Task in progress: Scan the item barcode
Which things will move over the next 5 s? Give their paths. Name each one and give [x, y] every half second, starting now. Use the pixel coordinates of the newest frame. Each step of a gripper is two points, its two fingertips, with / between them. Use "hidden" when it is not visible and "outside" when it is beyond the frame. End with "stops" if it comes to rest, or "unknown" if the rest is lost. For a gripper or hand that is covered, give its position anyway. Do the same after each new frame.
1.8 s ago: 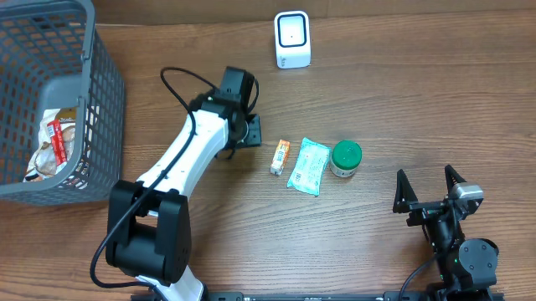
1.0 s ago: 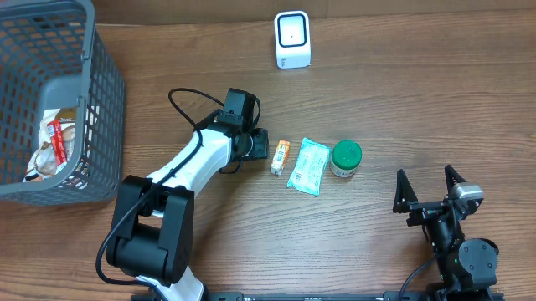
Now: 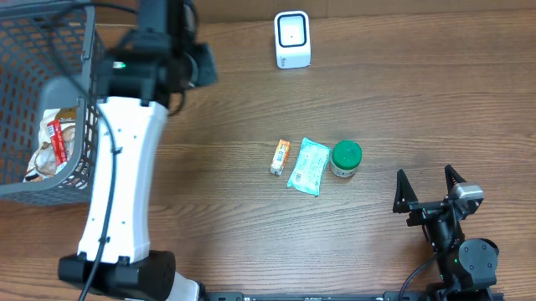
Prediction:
robot's left gripper: [194, 68]/[201, 66] [83, 43]/[92, 37] outside outside outside/[22, 87] [27, 130]/[66, 105] [52, 142]/[89, 123] [45, 144]/[83, 127] [60, 154]/[96, 139] [64, 155]/[95, 142] [79, 151]/[83, 150]

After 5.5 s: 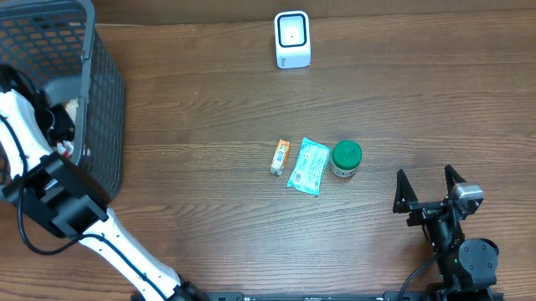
beige and brown snack pouch: [57, 135] [10, 80] [57, 55] [131, 87] [206, 118] [234, 137] [232, 152] [231, 162] [229, 165] stops
red stick packet: [57, 137] [8, 99] [60, 70] [133, 99] [205, 129] [234, 148] [234, 161] [234, 169] [232, 170] stops
robot's left gripper: [66, 138]/[68, 137] outside [68, 52]/[71, 50] [173, 90]/[176, 89] [221, 121]/[224, 120] [236, 145]/[238, 144] [233, 159]/[235, 159] [234, 165]/[236, 164] [222, 170]/[247, 164] [222, 166]/[239, 163] [211, 167]/[229, 161]

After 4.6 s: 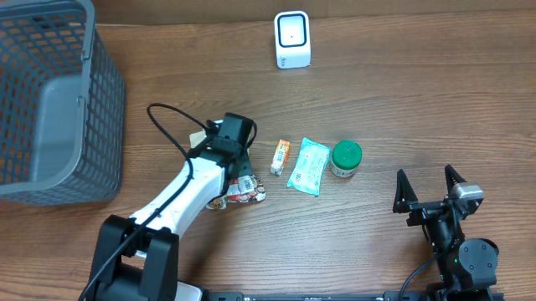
beige and brown snack pouch: [227, 166] [227, 166] [227, 166] [231, 165] [234, 164] [234, 164] [234, 164] [235, 164] [237, 164] stops
robot's left gripper: [217, 166]/[235, 162] [212, 167]/[230, 161] [221, 169]/[238, 165] [230, 169]/[247, 167] [226, 160]/[249, 158] [221, 168]/[235, 166] [219, 167]/[233, 165] [222, 166]/[233, 164] [216, 164]/[242, 162] [214, 152]/[242, 150] [213, 152]/[242, 150]

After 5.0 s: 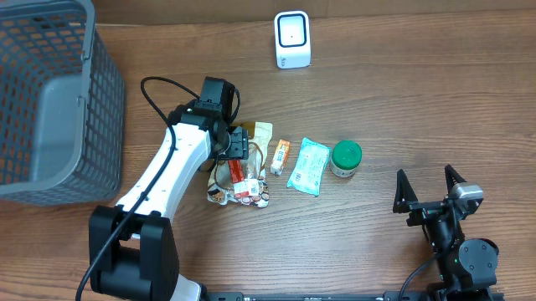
robot's left gripper: [213, 152]/[242, 150] [213, 152]/[243, 150] [210, 152]/[246, 150] [214, 152]/[252, 149] [239, 125]/[271, 122] [303, 131]/[343, 137] [269, 141]/[311, 139] [183, 144]/[220, 124] stops

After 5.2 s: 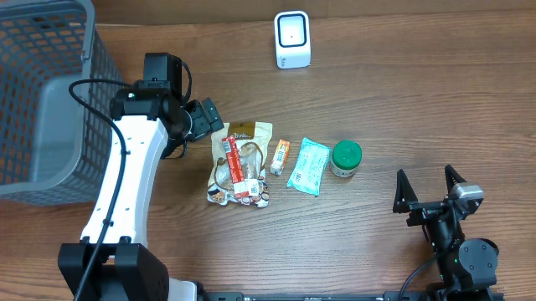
robot's right gripper: [401, 171]/[445, 167] [401, 171]/[445, 167] [402, 171]/[446, 167] [406, 173]/[450, 169] [436, 144]/[492, 143] [382, 115]/[426, 116] [371, 126]/[398, 134] [347, 130]/[382, 139] [341, 142]/[376, 151] [339, 144]/[373, 153] [329, 144]/[364, 151]

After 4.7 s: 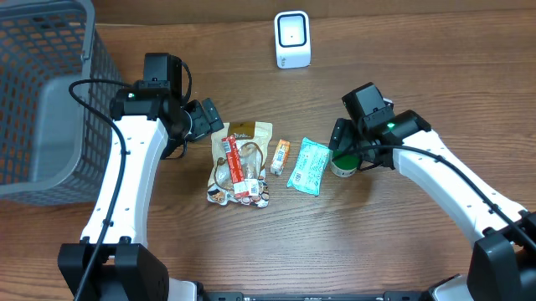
white jar with green lid: [345, 158] [345, 158] [349, 161] [351, 163] [352, 164] stops
robot's right gripper: [336, 141]/[369, 151] [329, 150]/[363, 156] [337, 157]/[364, 160] [337, 166]/[370, 162] [337, 164]/[369, 159] [340, 164]/[370, 159] [337, 166]/[368, 161] [337, 166]/[367, 161] [340, 168]/[365, 163] stops

